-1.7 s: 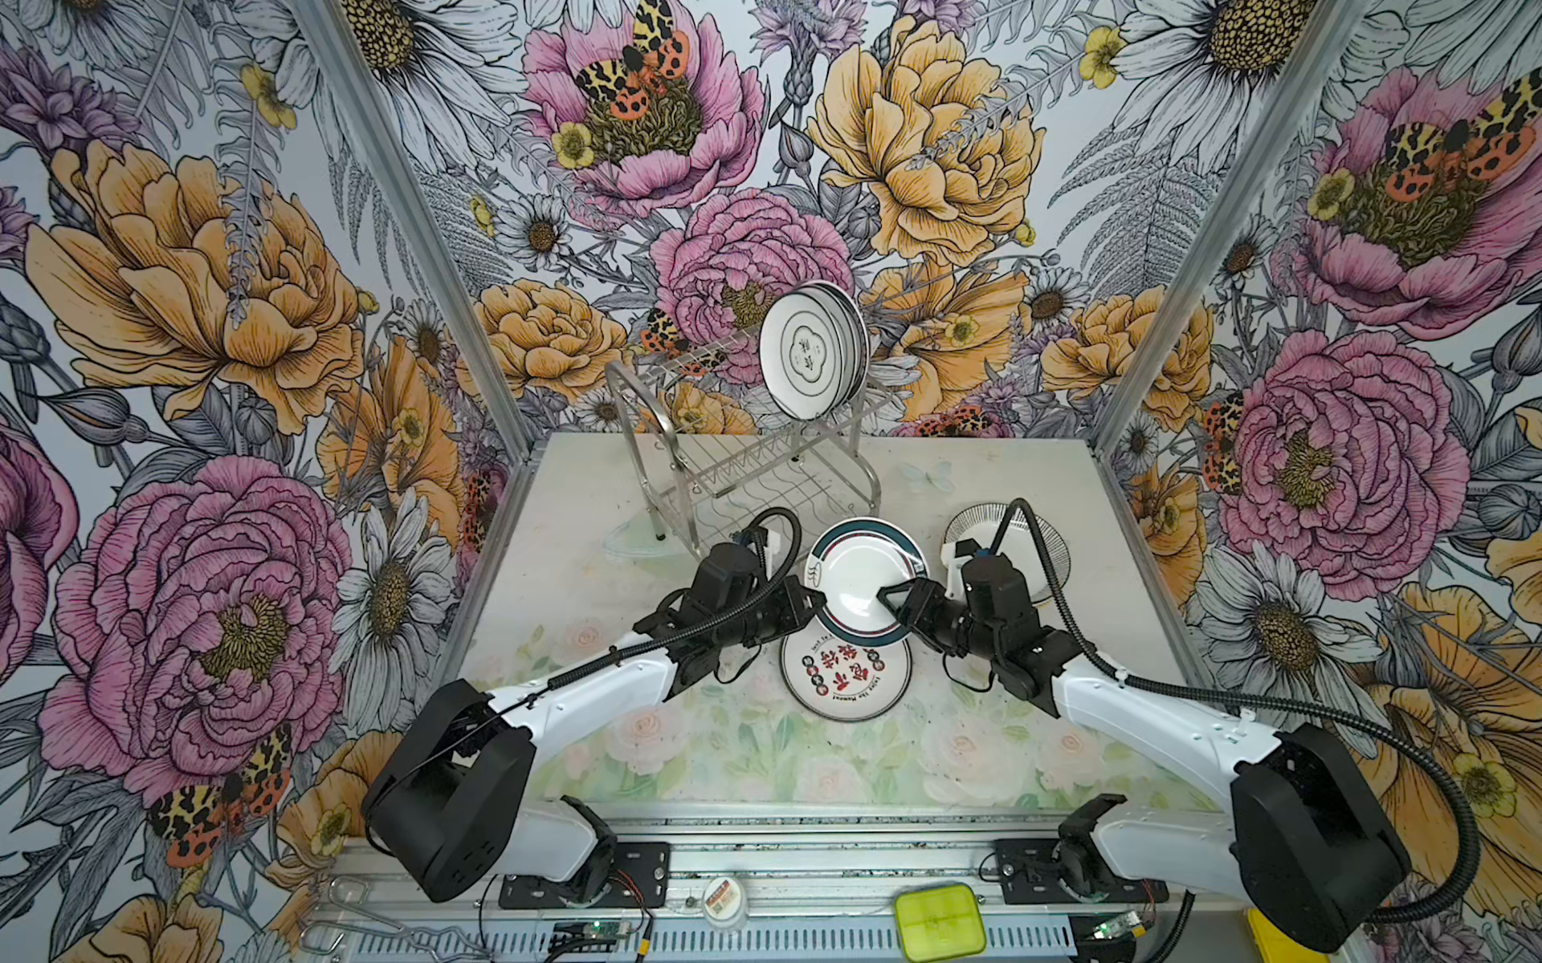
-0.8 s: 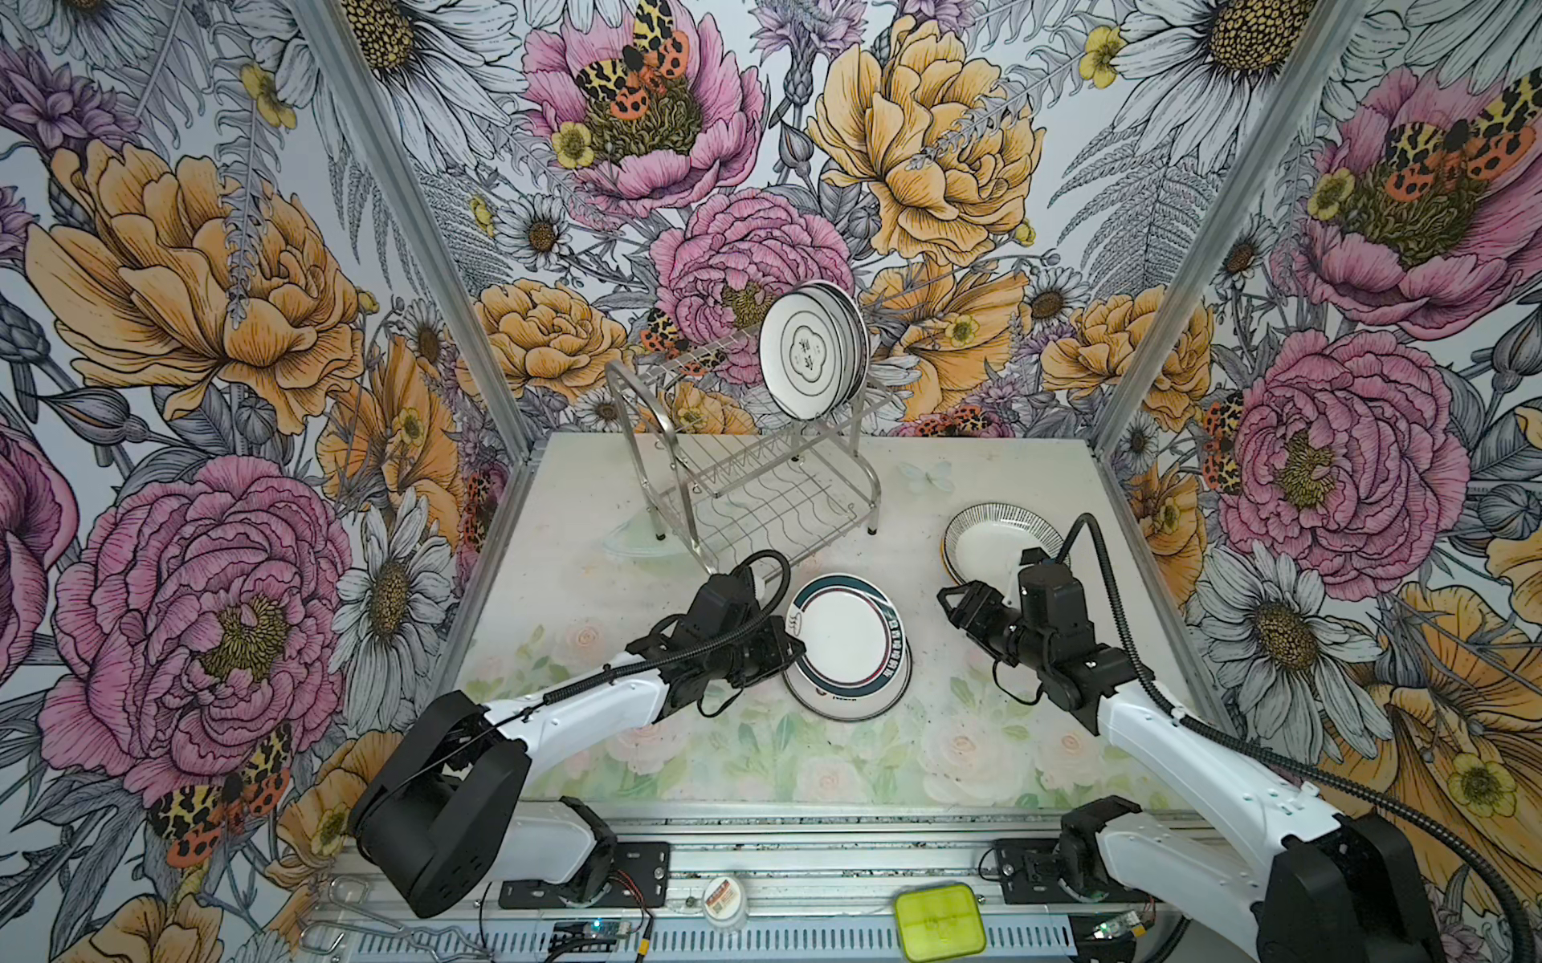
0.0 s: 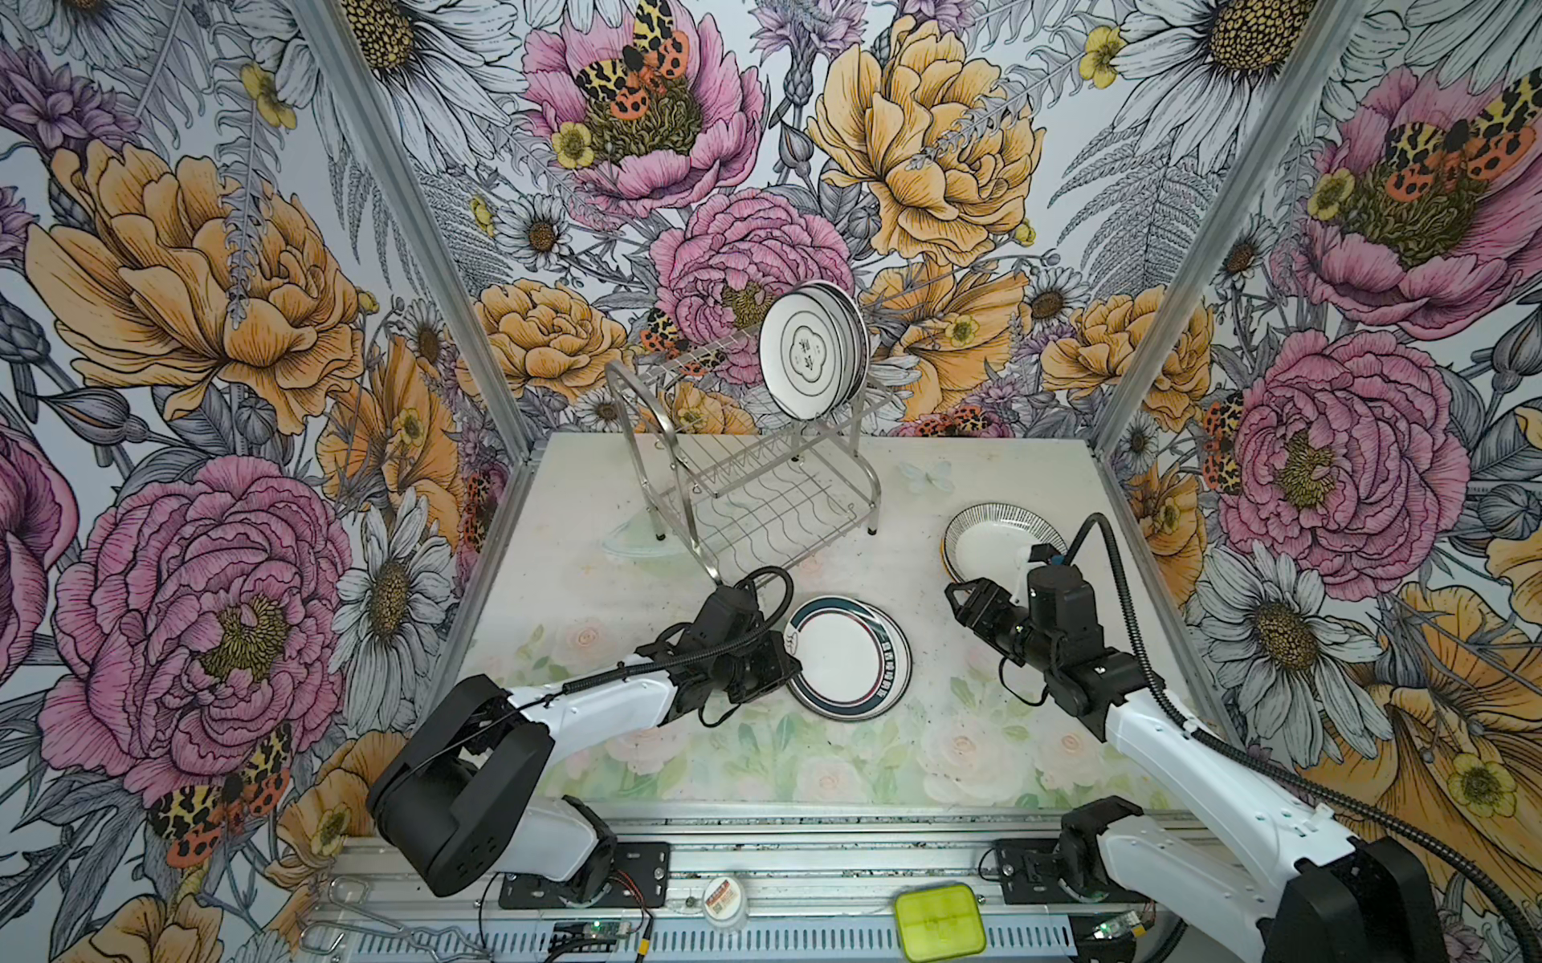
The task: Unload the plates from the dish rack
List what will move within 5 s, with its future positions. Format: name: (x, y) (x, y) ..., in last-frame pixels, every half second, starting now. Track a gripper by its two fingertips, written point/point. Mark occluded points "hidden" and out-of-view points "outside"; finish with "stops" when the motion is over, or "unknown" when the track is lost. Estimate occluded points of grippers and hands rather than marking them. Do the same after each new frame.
left gripper: (802, 664)/(795, 674) (809, 665)/(800, 676) (816, 666)/(805, 678) (799, 645)/(795, 662) (765, 609)/(774, 635) (741, 591)/(756, 620) (724, 586)/(738, 615) (717, 579)/(731, 610) (710, 576)/(728, 605) stops
right gripper: (944, 590)/(959, 619) (944, 590)/(959, 619) (944, 590)/(959, 619) (934, 544)/(950, 577) (916, 467)/(934, 507) (896, 404)/(910, 445) (874, 350)/(881, 389) (868, 338)/(873, 376) (864, 337)/(868, 376) stops

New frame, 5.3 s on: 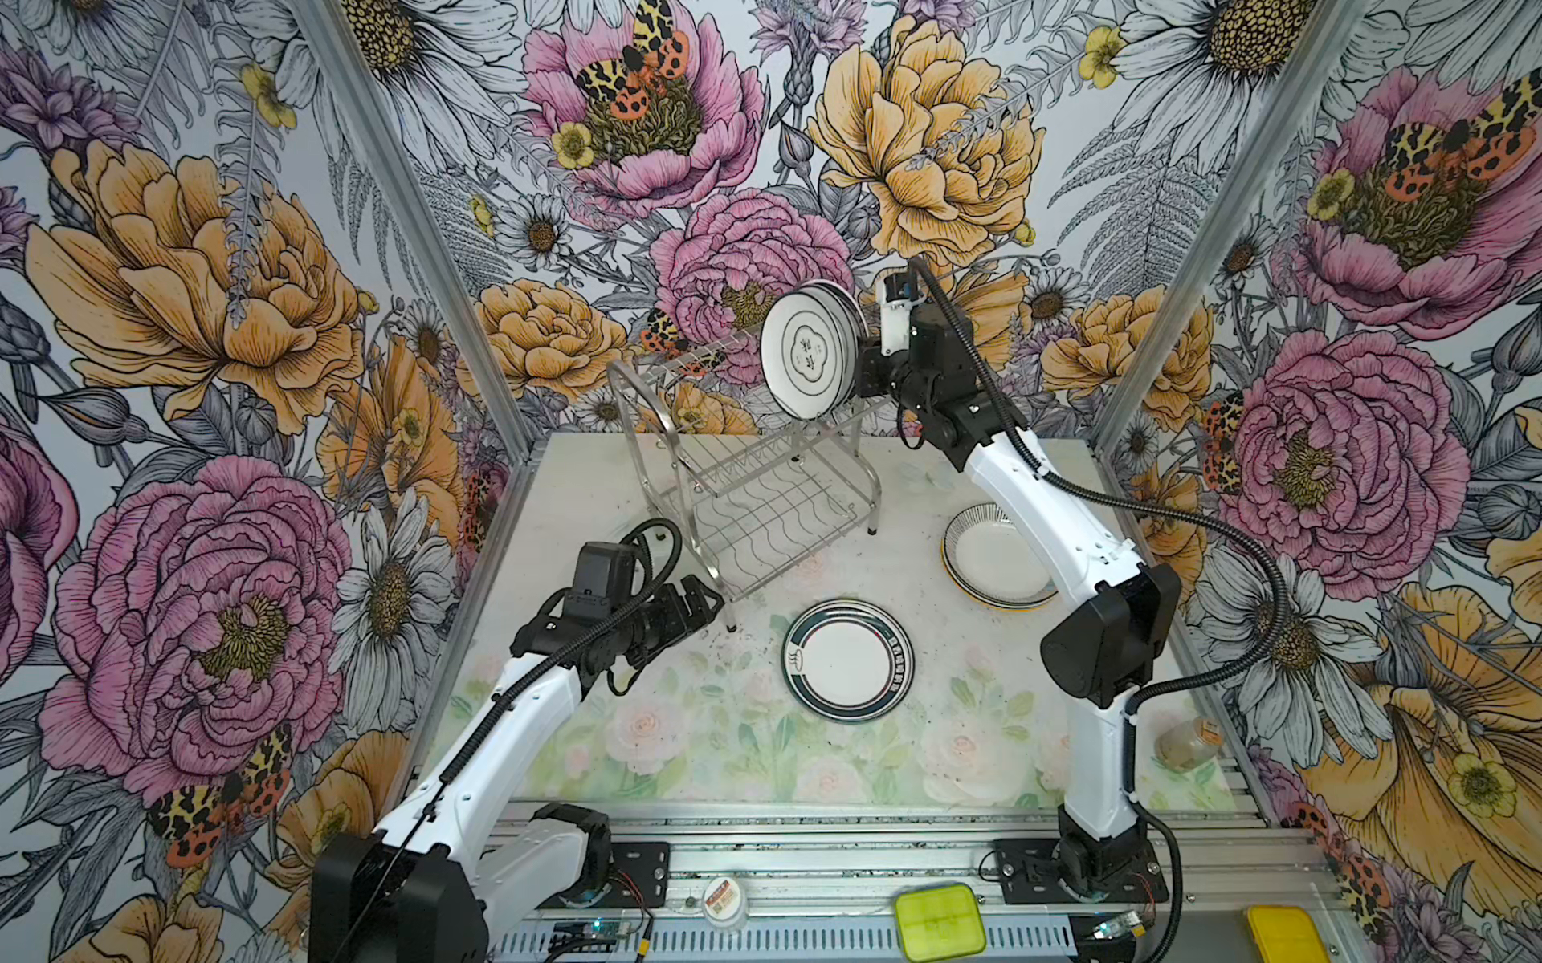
green-rimmed plate: (826, 344) (827, 340) (828, 336) (830, 324) (833, 306) (836, 289) (853, 278) (863, 267) (864, 253) (865, 247) (882, 236)
right gripper: (858, 349)/(858, 385) (853, 348)/(854, 382) (848, 347)/(850, 379) (846, 342)/(850, 370) (847, 333)/(853, 357) (848, 325)/(855, 344) (862, 317)/(870, 332) (869, 309)/(879, 319) (866, 298)/(877, 304) (862, 290)/(876, 294) (876, 277)/(890, 283)

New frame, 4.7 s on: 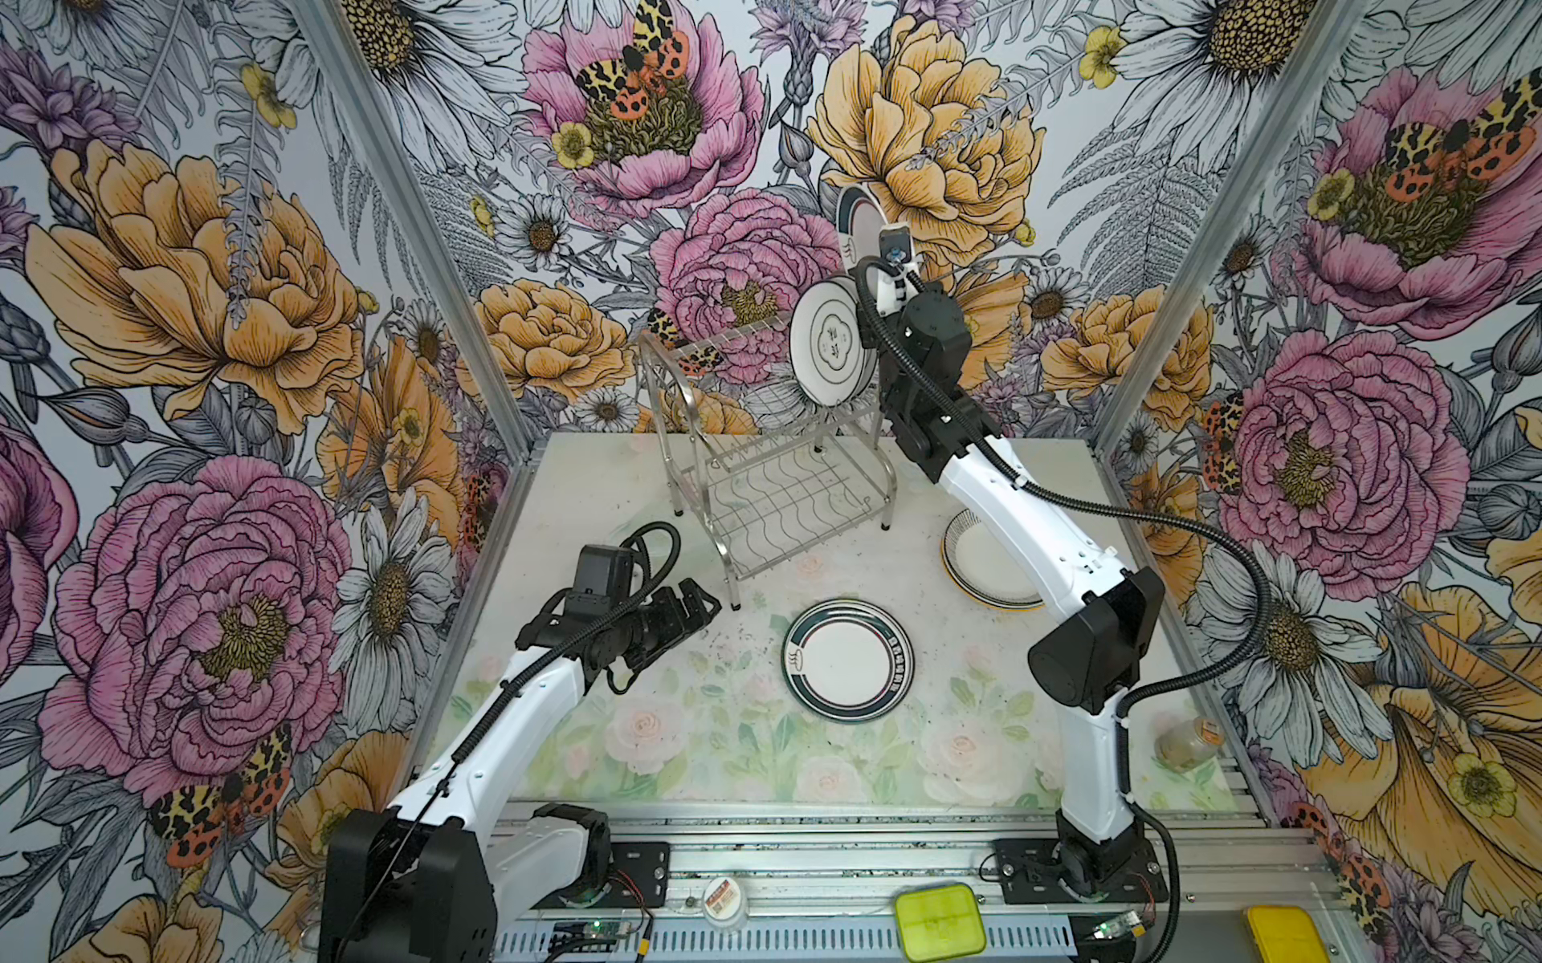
green-rimmed plate: (865, 246) (898, 228) (928, 257) (968, 393) (936, 519) (884, 577) (863, 586) (855, 591) (848, 616) (843, 641) (841, 651)
left gripper: (691, 578)/(720, 607) (693, 578)/(720, 607) (697, 579)/(725, 608) (737, 591)/(763, 619) (781, 597)/(799, 622) (812, 597)/(814, 623) (823, 586)/(814, 609) (819, 587)/(810, 603) (813, 611)/(806, 625) (810, 634)/(802, 646) (810, 643)/(801, 657)
right gripper: (860, 286)/(875, 291) (889, 268)/(904, 275) (921, 307)/(936, 310) (993, 428)/(992, 447) (979, 537)/(981, 561) (927, 587)/(940, 607) (905, 595)/(920, 612) (893, 601)/(909, 620) (911, 598)/(927, 622) (935, 586)/(950, 615) (941, 561)/(954, 593)

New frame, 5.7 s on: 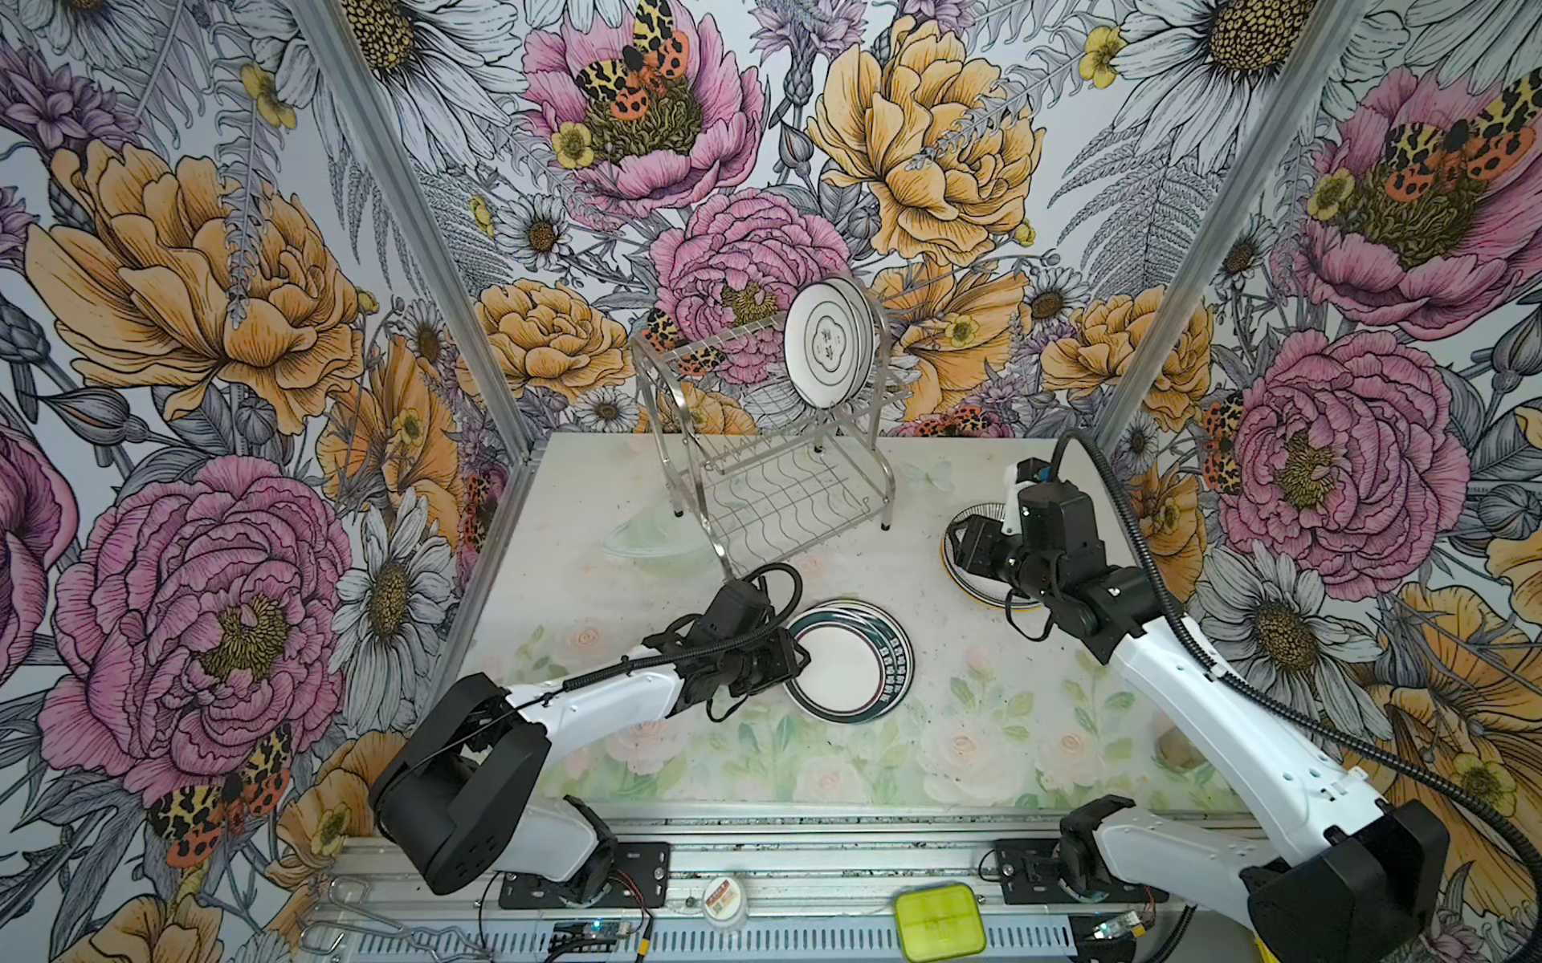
left gripper: (810, 655)/(800, 672) (824, 655)/(814, 674) (828, 633)/(829, 664) (808, 605)/(814, 644) (776, 584)/(784, 623) (743, 562)/(753, 602) (722, 548)/(734, 589) stops
right gripper: (949, 527)/(959, 563) (913, 519)/(923, 559) (899, 451)/(902, 497) (886, 376)/(887, 425) (866, 351)/(871, 399) (846, 327)/(855, 372) (832, 318)/(844, 360) (828, 329)/(842, 368) (833, 335)/(844, 375) (836, 343)/(844, 383) (836, 352)/(839, 391)

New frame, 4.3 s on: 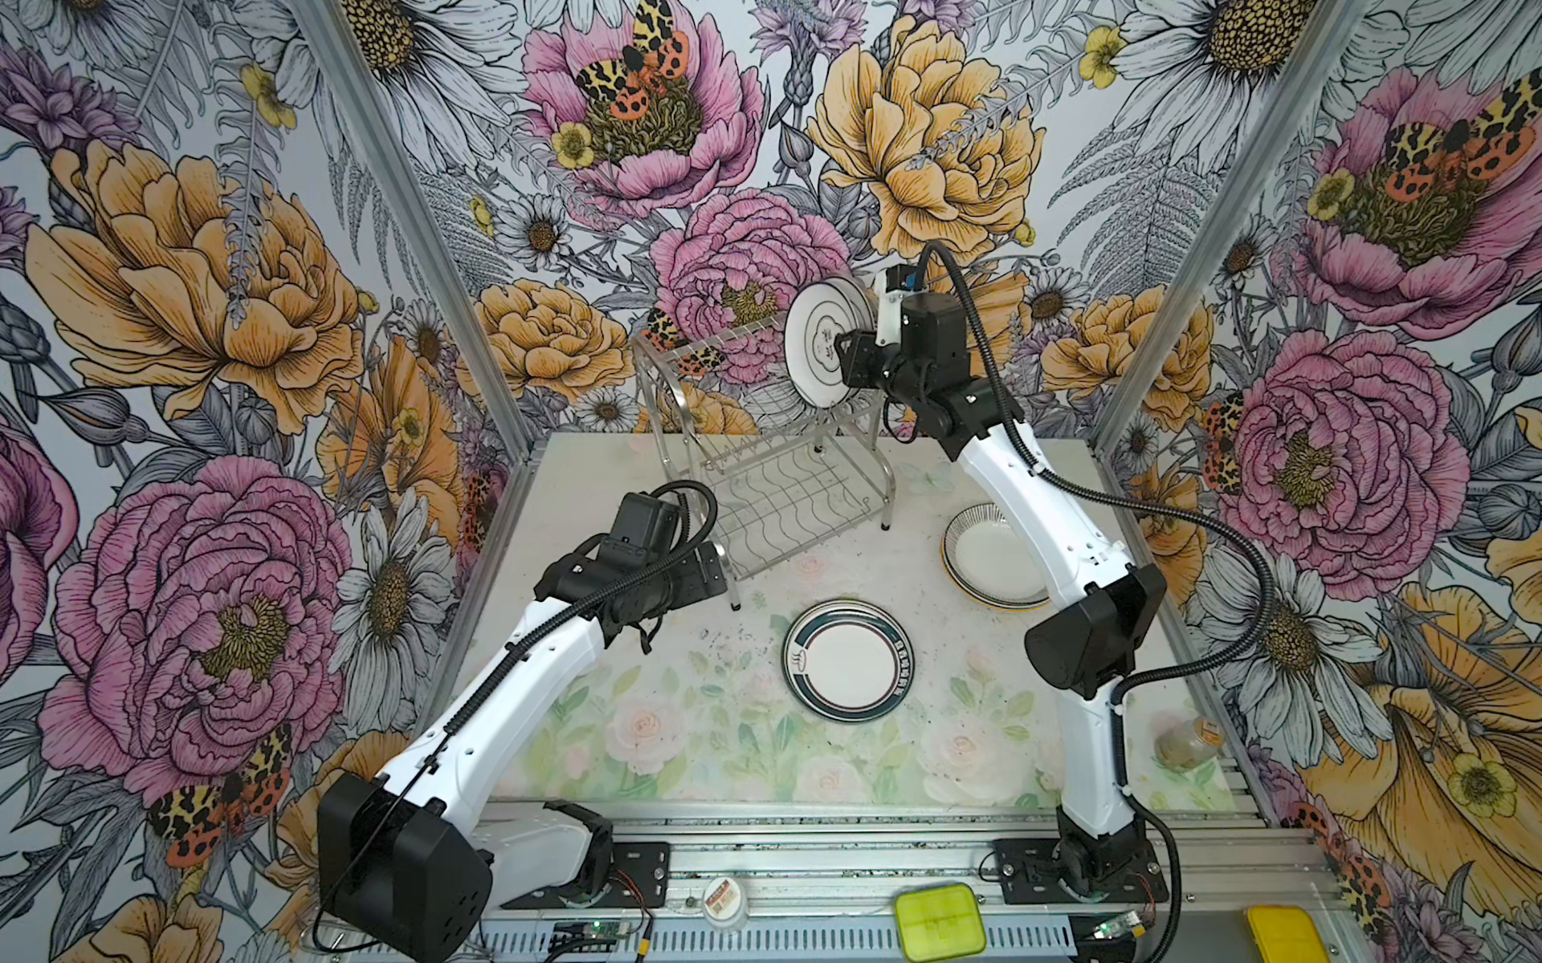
white plate with black characters: (826, 344) (822, 346) (818, 347) (813, 340) (794, 300) (780, 277) (868, 382) (934, 495) (925, 565) (887, 584) (848, 603)
left gripper: (716, 547)/(728, 587) (714, 547)/(726, 587) (711, 547)/(723, 588) (707, 550)/(720, 593) (703, 562)/(715, 602) (703, 583)/(711, 624) (716, 593)/(718, 635) (739, 606)/(734, 652) (770, 623)/(760, 673) (790, 620)/(775, 668) (810, 617)/(790, 663)
right gripper: (836, 339)/(846, 380) (836, 348)/(841, 388) (835, 356)/(837, 393) (825, 356)/(830, 391) (808, 333)/(817, 363) (811, 329)/(822, 352) (906, 412)/(913, 442) (973, 507)/(980, 542) (961, 576)/(972, 606) (923, 590)/(938, 615) (885, 604)/(905, 624)

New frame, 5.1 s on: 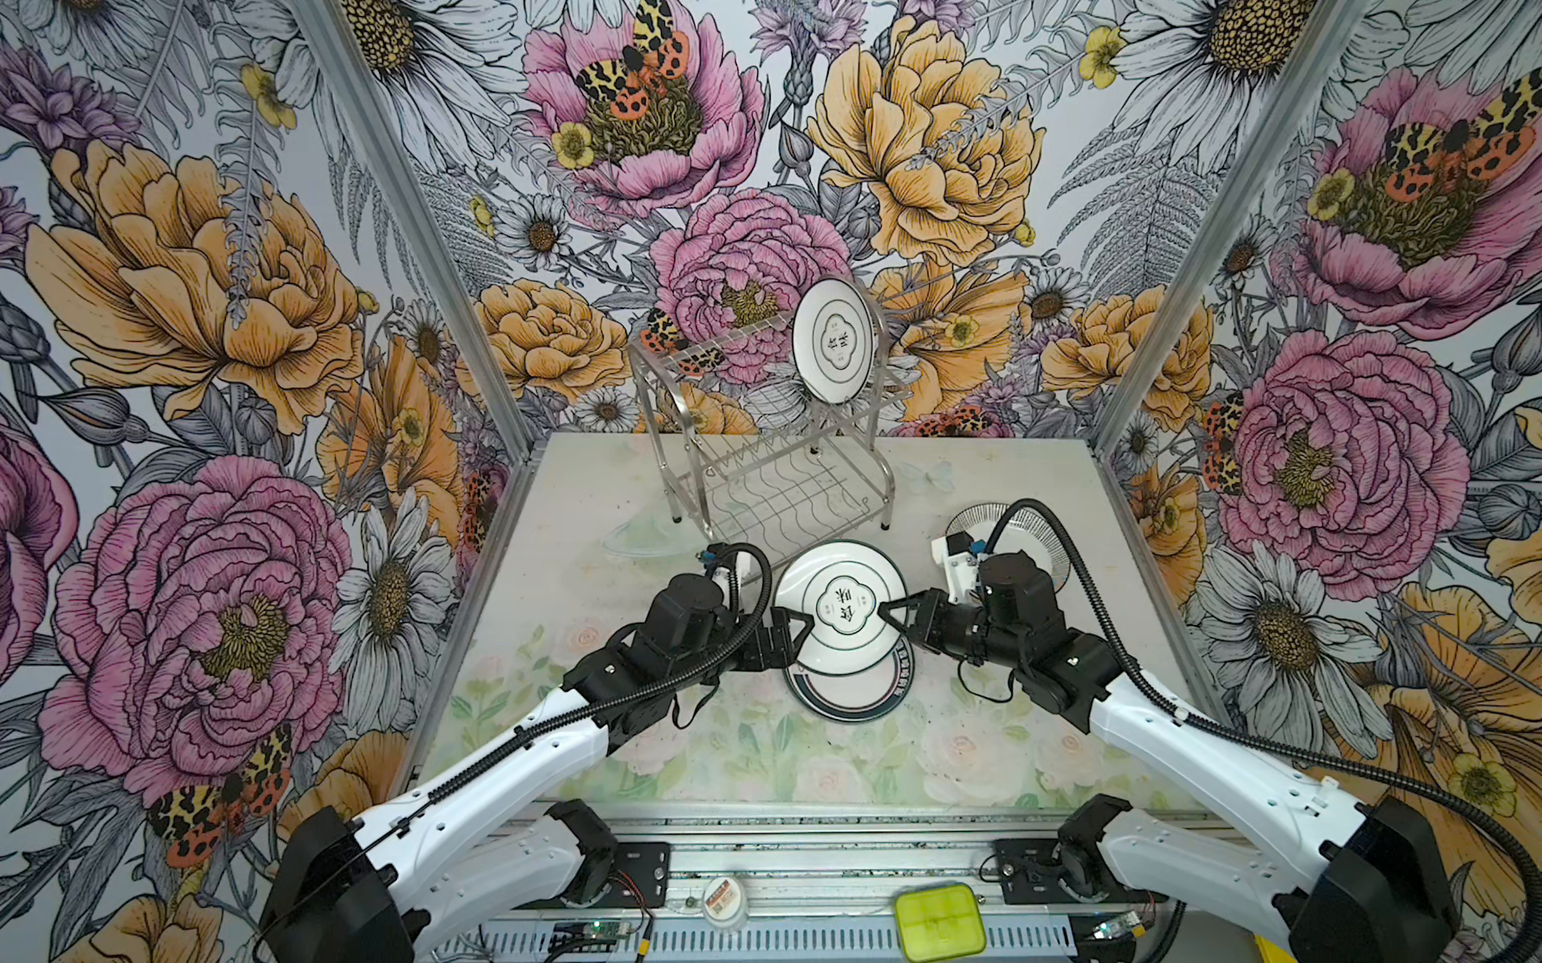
white plate with black characters: (841, 607) (825, 609) (819, 607) (819, 609) (802, 636) (813, 657) (822, 666) (826, 656) stops
left gripper: (814, 616)/(793, 662) (800, 610)/(779, 652) (778, 604)/(759, 640) (776, 602)/(759, 636) (757, 621)/(744, 640) (770, 639)/(764, 658) (785, 647)/(781, 666) (795, 638)/(790, 657) stops
right gripper: (877, 607)/(899, 626) (863, 609)/(885, 626) (858, 607)/(879, 624) (843, 609)/(870, 628) (887, 571)/(916, 597) (926, 540)/(944, 571) (957, 522)/(966, 558) (963, 529)/(969, 568) (966, 534)/(971, 573) stops

